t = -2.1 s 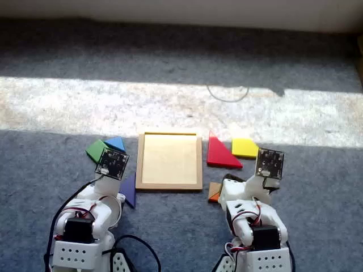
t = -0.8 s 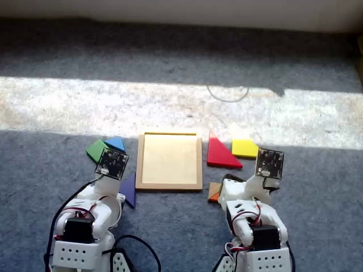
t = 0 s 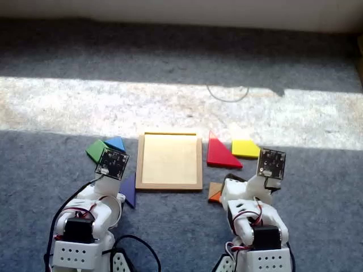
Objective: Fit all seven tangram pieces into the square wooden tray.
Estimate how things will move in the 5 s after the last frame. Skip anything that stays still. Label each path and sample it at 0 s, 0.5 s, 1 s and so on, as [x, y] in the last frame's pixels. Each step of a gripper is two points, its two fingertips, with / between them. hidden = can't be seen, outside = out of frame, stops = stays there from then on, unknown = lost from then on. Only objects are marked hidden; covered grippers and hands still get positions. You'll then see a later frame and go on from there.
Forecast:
large yellow triangle: [244, 144] [244, 144] [244, 144] [244, 144] [245, 145] [253, 148] [259, 151] [259, 151] [259, 151] [259, 152] [261, 155]
right gripper: [228, 175]/[235, 176] [249, 164]/[256, 164] [245, 156]/[256, 155] [234, 148]/[250, 146] [229, 142]/[248, 140] [245, 140]/[261, 142] [253, 139]/[272, 142] [248, 145]/[272, 147] [238, 158]/[269, 158] [237, 159]/[270, 158] [235, 157]/[269, 157]

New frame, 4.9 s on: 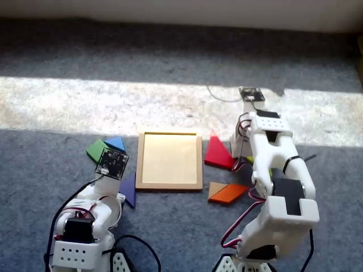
large yellow triangle: [260, 155] [263, 154] [264, 152] [247, 151] [224, 156] [200, 162] [191, 163] [188, 162] stops
right gripper: [235, 158]/[269, 157] [238, 156]/[270, 156] [240, 152]/[272, 153] [221, 149]/[255, 149] [198, 156]/[232, 153] [176, 162]/[209, 158] [167, 165]/[200, 160] [165, 160]/[198, 157] [167, 164]/[199, 158] [172, 164]/[200, 157] [177, 159]/[201, 155]

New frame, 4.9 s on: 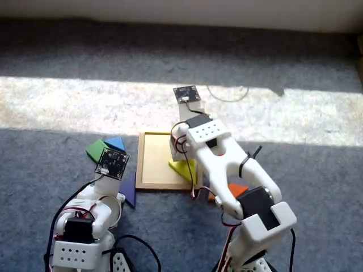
right gripper: [176, 160]/[200, 156] [181, 155]/[202, 151] [189, 146]/[215, 144] [198, 159]/[223, 153] [200, 166]/[227, 158] [197, 163]/[226, 156] [197, 162]/[228, 155] [198, 163]/[227, 154] [198, 164]/[226, 153] [197, 164]/[225, 152] [198, 160]/[224, 149]

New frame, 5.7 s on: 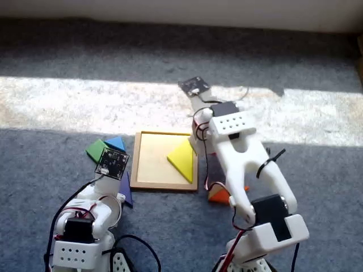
large red triangle: [216, 147] hidden hidden hidden hidden [166, 141] stops
left gripper: [106, 187]/[100, 186] [106, 187]/[100, 186] [106, 187]/[100, 186] [106, 187]/[100, 186] [106, 187]/[100, 186] [106, 187]/[100, 186] [106, 187]/[100, 186] [106, 187]/[100, 186] [106, 187]/[100, 186] [106, 187]/[100, 186] [88, 179]/[82, 179]
right gripper: [198, 155]/[223, 144] [173, 163]/[187, 142] [163, 166]/[171, 142] [163, 165]/[171, 142] [164, 161]/[176, 140] [165, 157]/[181, 139] [188, 162]/[207, 148] [209, 180]/[230, 168] [220, 199]/[243, 189] [235, 206]/[258, 201] [241, 213]/[263, 211]

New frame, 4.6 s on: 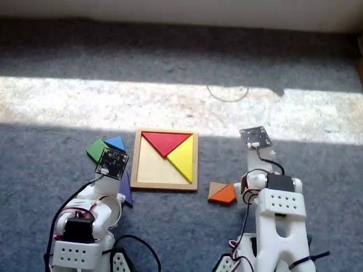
left gripper: [106, 187]/[100, 186] [83, 177]/[78, 177] [93, 170]/[84, 163] [103, 162]/[91, 150] [112, 156]/[98, 139] [116, 155]/[105, 137] [119, 154]/[113, 135] [123, 153]/[119, 136] [125, 151]/[120, 137] [125, 149]/[121, 136] [125, 153]/[120, 135]
right gripper: [239, 207]/[261, 203] [242, 214]/[264, 212] stops

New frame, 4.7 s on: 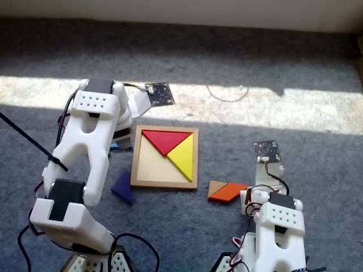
small blue triangle: [120, 144] [120, 144] [121, 144] [121, 143] [126, 146] [153, 167] hidden [169, 172] [169, 172] [180, 177] [180, 177]
left gripper: [126, 148]/[122, 136] [125, 156]/[118, 135] [124, 154]/[120, 136] [123, 152]/[120, 136] [127, 155]/[125, 140] [157, 176]/[155, 161] [171, 183]/[168, 163] [156, 158]/[153, 152] [160, 169]/[158, 164] [169, 175]/[167, 170] [144, 162]/[140, 158]

